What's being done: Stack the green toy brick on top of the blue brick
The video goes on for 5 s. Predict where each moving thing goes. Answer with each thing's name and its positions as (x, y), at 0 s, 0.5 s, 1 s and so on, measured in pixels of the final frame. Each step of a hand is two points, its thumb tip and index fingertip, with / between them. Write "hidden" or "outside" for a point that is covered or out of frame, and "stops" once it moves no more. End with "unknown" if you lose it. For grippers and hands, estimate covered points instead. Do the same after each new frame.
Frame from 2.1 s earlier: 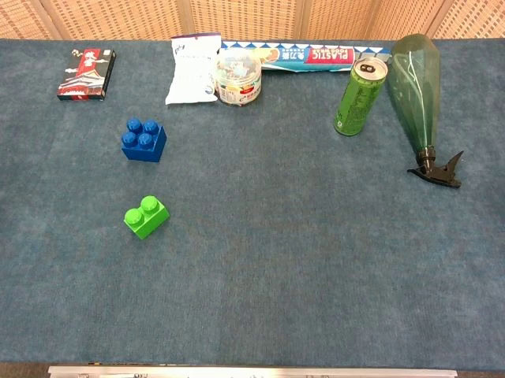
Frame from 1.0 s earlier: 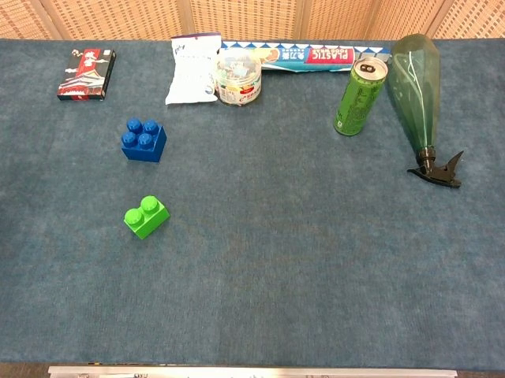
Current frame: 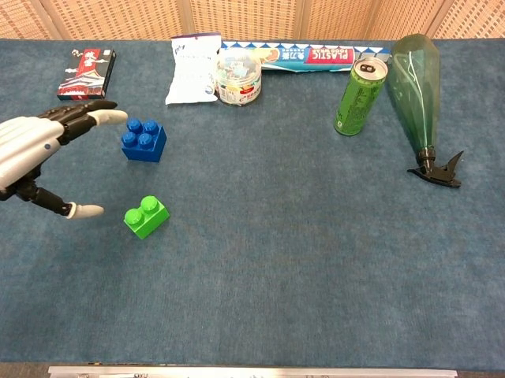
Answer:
green toy brick: (147, 217) (147, 217) (147, 217) (147, 217) (147, 217) (147, 217) (147, 217) (146, 218) (139, 220) stops
five-fingered robot hand: (102, 209)/(126, 117) (142, 213)/(174, 125) (155, 222)/(187, 138) (159, 225)/(187, 144) (163, 229)/(189, 150) (160, 230)/(185, 153) (153, 231)/(175, 154) (143, 231)/(162, 155) (126, 230)/(144, 154) (118, 230)/(135, 156) (121, 233)/(141, 174)

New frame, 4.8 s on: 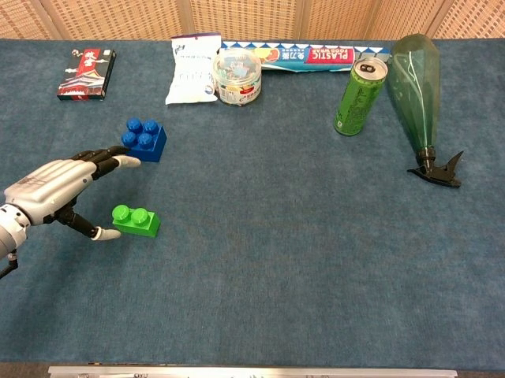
green toy brick: (136, 221) (136, 221) (136, 221) (135, 222) (133, 225) (133, 224) (124, 199) (120, 166) (128, 130) (128, 113) (131, 113)
five-fingered robot hand: (120, 234)/(140, 163) (123, 232)/(143, 186) (128, 231)/(146, 196) (130, 235)/(146, 205) (131, 235)/(141, 212) (131, 234)/(139, 213) (123, 209)/(130, 186) (119, 175)/(127, 152) (126, 137)/(135, 116) (127, 118)/(135, 98) (130, 117)/(137, 98)

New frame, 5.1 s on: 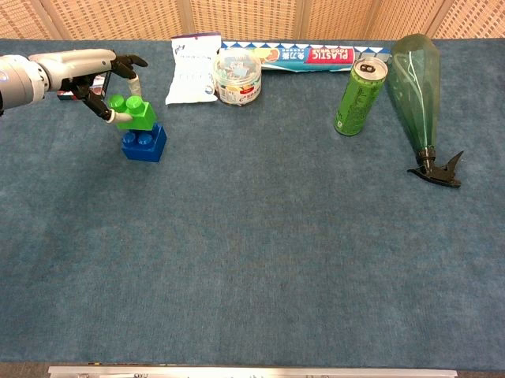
green toy brick: (132, 113) (135, 117) (138, 118) (138, 117) (138, 118) (137, 124) (135, 128) (134, 129) (140, 135) stops
blue toy brick: (144, 141) (144, 141) (144, 141) (144, 141) (143, 143) (142, 146) (140, 149) (140, 151) stops
five-fingered robot hand: (131, 117)/(137, 98) (134, 121)/(141, 102) (137, 122)/(143, 103) (137, 121)/(142, 103) (137, 122)/(143, 104) (137, 128)/(142, 110) (135, 133)/(140, 115) (133, 135)/(138, 115) (125, 132)/(145, 111) (75, 114)/(95, 85) outside

